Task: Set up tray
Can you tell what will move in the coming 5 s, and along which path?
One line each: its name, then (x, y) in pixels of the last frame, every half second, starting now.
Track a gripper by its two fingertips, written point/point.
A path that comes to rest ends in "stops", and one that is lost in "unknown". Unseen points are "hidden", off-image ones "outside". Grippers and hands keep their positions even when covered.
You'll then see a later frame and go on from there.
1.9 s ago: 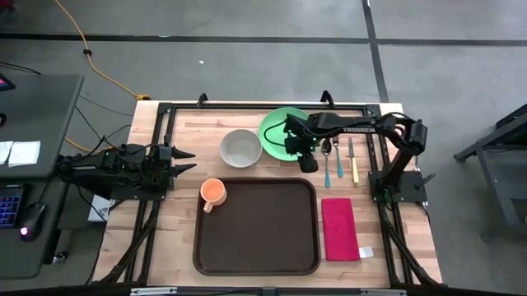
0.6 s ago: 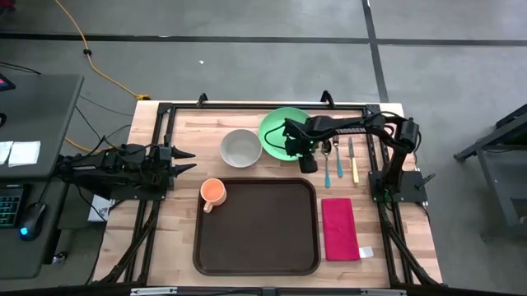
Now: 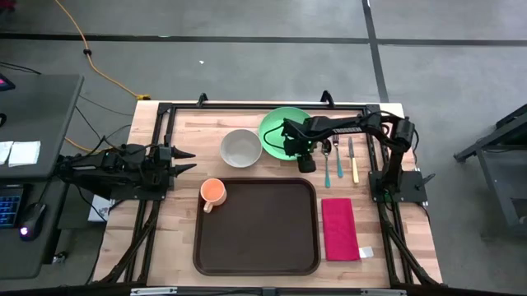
green plate: (285, 133) (285, 132) (285, 130) (286, 130) (287, 129) (288, 128) (289, 125) (287, 126) (286, 127) (286, 125) (289, 120)
robot's right gripper: (300, 161)/(298, 153) (300, 158)/(299, 153) (299, 157)/(299, 154) (299, 155)/(299, 155) (300, 155)/(300, 155) (299, 154)/(298, 153) (297, 150)/(297, 150) (296, 147)/(296, 147) (294, 150)/(294, 150) (294, 150)/(294, 150) (296, 145)/(296, 145)

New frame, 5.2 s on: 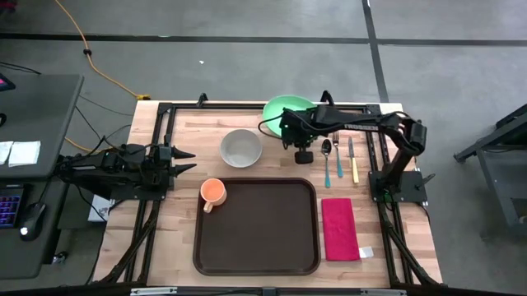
green plate: (291, 118) (293, 115) (294, 113) (293, 113) (287, 117) (280, 122) (278, 123) (275, 135) (274, 150) (274, 161) (273, 163)
robot's right gripper: (297, 142)/(297, 142) (300, 138)/(300, 138) (300, 137)/(300, 137) (299, 141)/(299, 141) (293, 145)/(293, 145) (288, 153)/(288, 153) (289, 154)/(289, 154) (289, 164)/(289, 164) (290, 182)/(290, 182) (289, 191)/(289, 191) (289, 191)/(289, 191)

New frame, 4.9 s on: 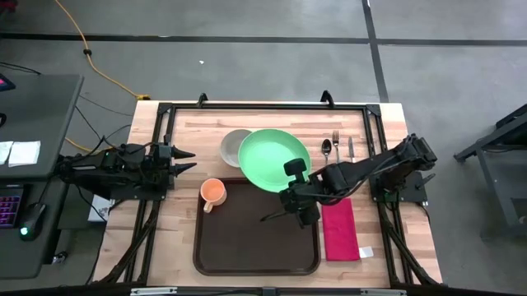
green plate: (274, 161) (269, 170) (257, 185) (259, 190) (260, 195) (262, 201) (263, 214) (260, 217) (258, 220) (255, 224) (254, 224)
robot's right gripper: (289, 191)/(289, 191) (286, 200)/(286, 200) (276, 214)/(276, 214) (277, 217)/(277, 217) (276, 224)/(276, 224) (274, 232)/(274, 232) (276, 242)/(276, 242) (272, 247)/(272, 247) (272, 249)/(272, 249) (270, 252)/(270, 252) (267, 254)/(267, 254)

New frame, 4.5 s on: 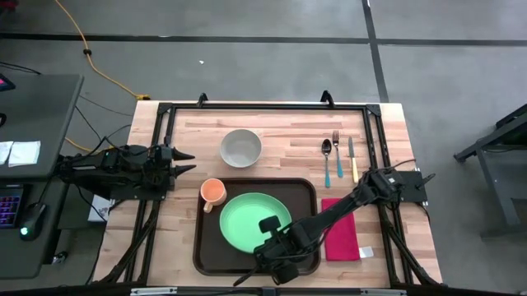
robot's right gripper: (270, 252)/(270, 252) (267, 254)/(267, 254) (266, 254)/(266, 254) (266, 256)/(266, 256) (266, 256)/(266, 256) (265, 256)/(265, 256) (265, 260)/(264, 258) (266, 262)/(264, 258) (265, 261)/(264, 257) (262, 253)/(261, 248) (257, 227)/(257, 223)

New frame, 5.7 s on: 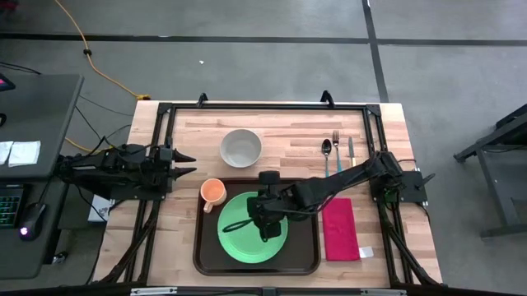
robot's left gripper: (195, 160)/(195, 169) (197, 159)/(197, 168) (200, 161)/(200, 170) (200, 161)/(200, 170) (201, 156)/(201, 166) (208, 150)/(208, 159) (219, 151)/(218, 160) (216, 140)/(218, 148) (220, 142)/(223, 149) (220, 138)/(224, 144) (218, 136)/(222, 142)
robot's right gripper: (257, 203)/(257, 199) (265, 185)/(266, 181) (272, 182)/(272, 177) (282, 172)/(283, 167) (295, 161)/(296, 156) (303, 155)/(304, 150) (302, 156)/(304, 151) (302, 159)/(303, 154) stops

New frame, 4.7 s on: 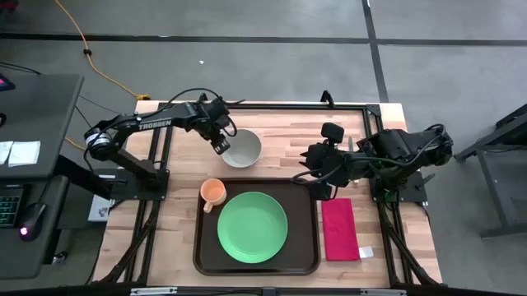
robot's left gripper: (219, 136)/(223, 142) (218, 136)/(222, 142) (221, 141)/(225, 147) (223, 144)/(226, 148) (228, 144)/(229, 146) stops
robot's right gripper: (301, 162)/(302, 157) (299, 164)/(300, 159) (298, 164)/(299, 159) (298, 164)/(299, 159) (300, 161)/(301, 156) (313, 155)/(315, 151) (323, 149)/(323, 147) (340, 142)/(340, 141) (357, 139)/(357, 137) (353, 150)/(353, 148) (346, 163)/(347, 161)

